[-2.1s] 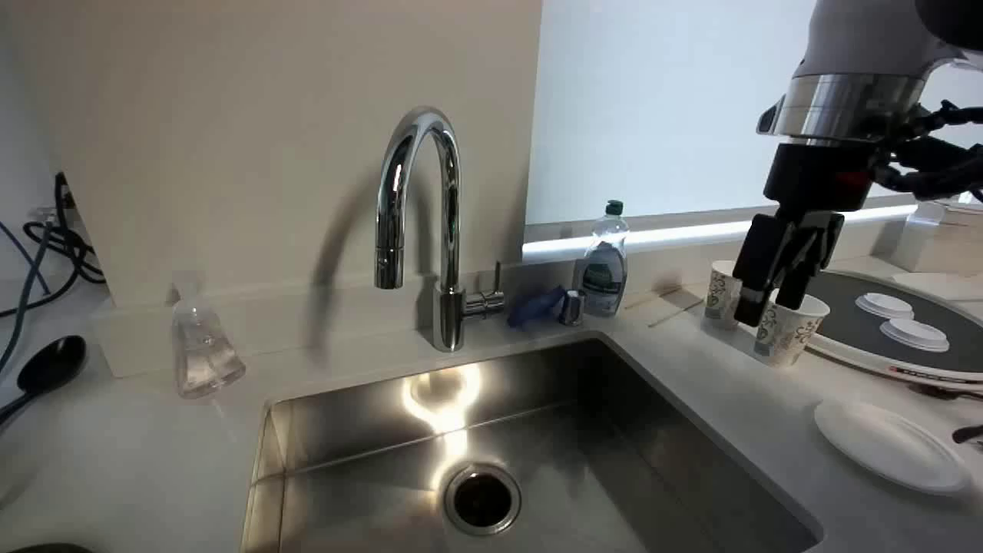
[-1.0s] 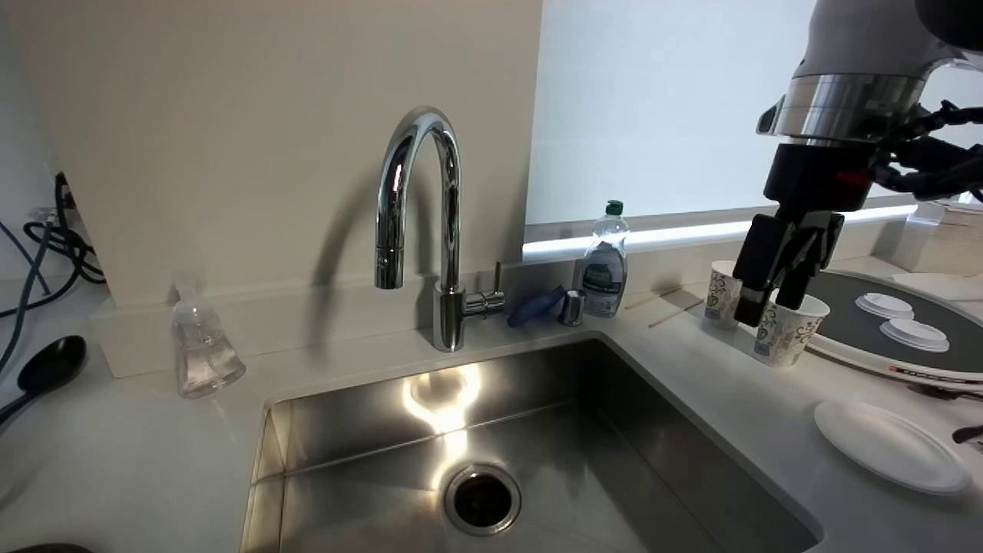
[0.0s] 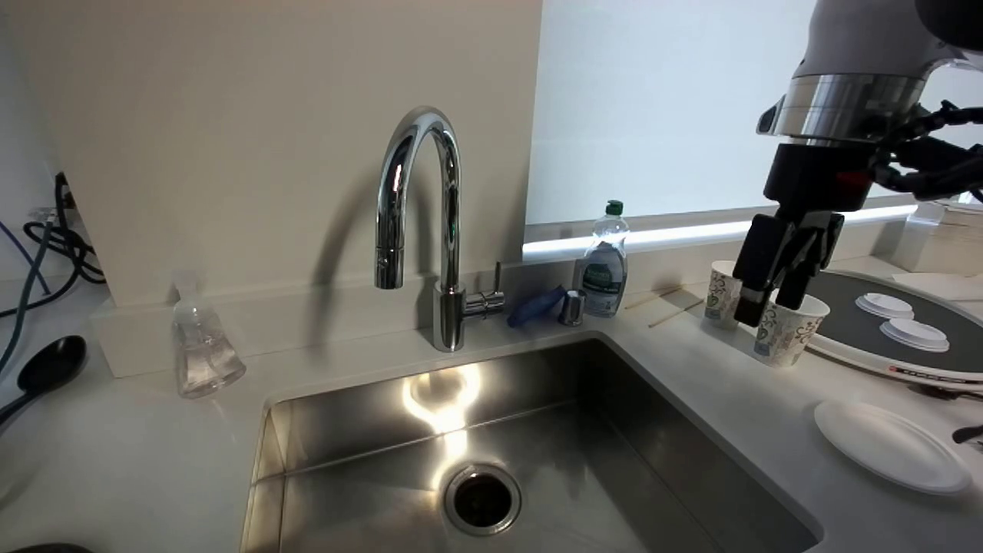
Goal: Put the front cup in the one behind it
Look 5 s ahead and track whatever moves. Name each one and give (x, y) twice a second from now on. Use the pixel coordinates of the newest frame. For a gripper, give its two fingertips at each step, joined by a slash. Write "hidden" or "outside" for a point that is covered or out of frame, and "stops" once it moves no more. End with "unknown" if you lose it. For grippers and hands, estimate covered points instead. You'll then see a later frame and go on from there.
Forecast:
patterned paper cup: (788, 327) (788, 327) (788, 327) (788, 327) (788, 327) (788, 327) (788, 327) (788, 327) (788, 327) (790, 322) (791, 303)
gripper: (785, 307)/(748, 323) (785, 307)/(748, 323) (787, 304)/(748, 321) (762, 278)/(714, 290) (794, 279)/(740, 292) (794, 280)/(740, 293) (809, 296)/(754, 306) (797, 298)/(751, 304) (776, 306)/(762, 308) (772, 305)/(770, 306) (775, 283)/(774, 283)

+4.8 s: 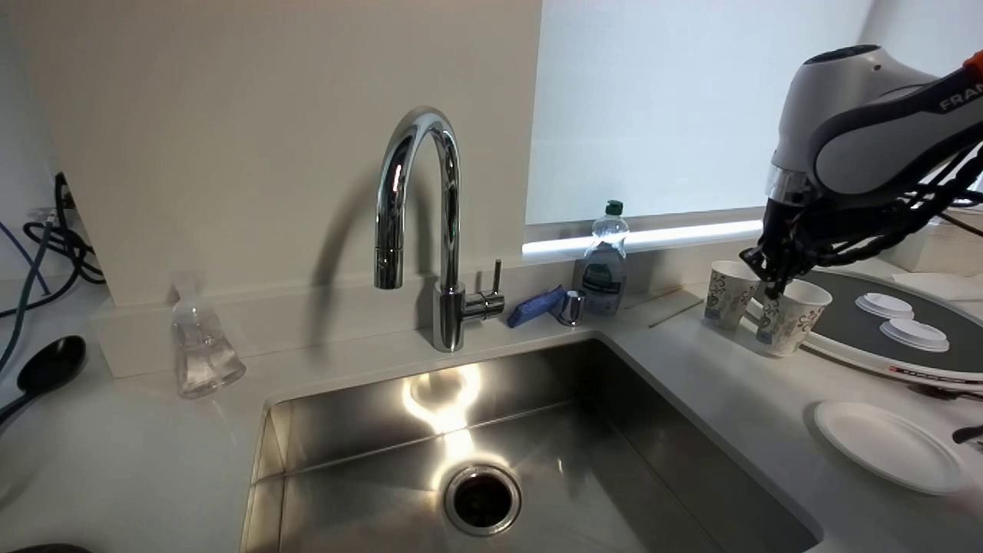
patterned paper cup: (791, 316) (792, 283) (795, 251) (795, 233) (786, 226) (772, 232) (758, 240) (749, 246) (748, 247) (747, 250) (746, 255)
gripper: (774, 295)/(773, 296) (777, 263)/(775, 263) (781, 232)/(780, 233) (785, 213)/(783, 214) (776, 208)/(775, 208) (761, 218)/(759, 219) (747, 224)/(746, 224) (741, 232)/(739, 232) (739, 231)/(737, 231) (738, 236)/(737, 237) (737, 240)/(736, 241)

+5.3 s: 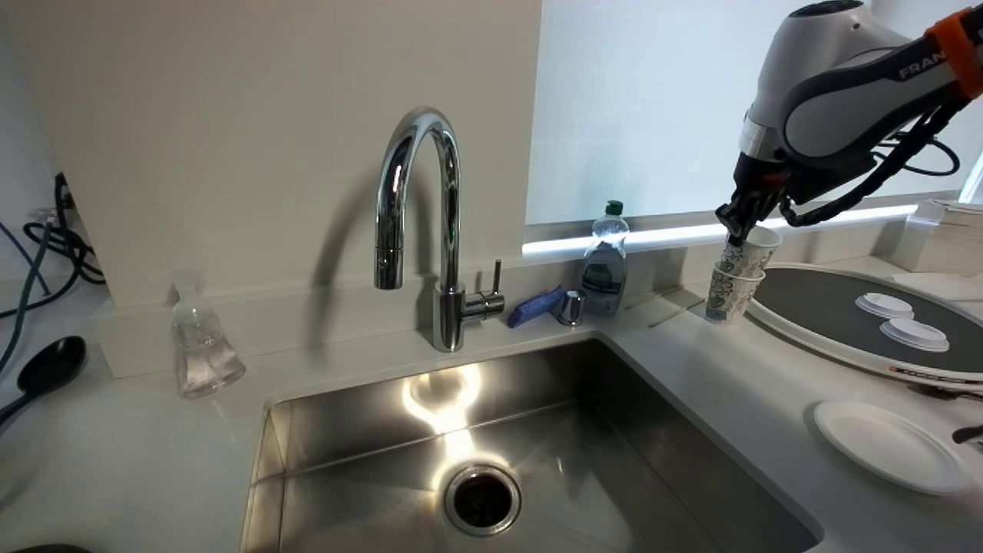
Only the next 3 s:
patterned paper cup: (746, 258) (736, 280) stops
gripper: (737, 242)/(736, 243) (741, 242)/(733, 246) (752, 233)/(724, 248) (759, 225)/(722, 243) (781, 218)/(740, 235) (811, 210)/(764, 222) (826, 212)/(776, 221)

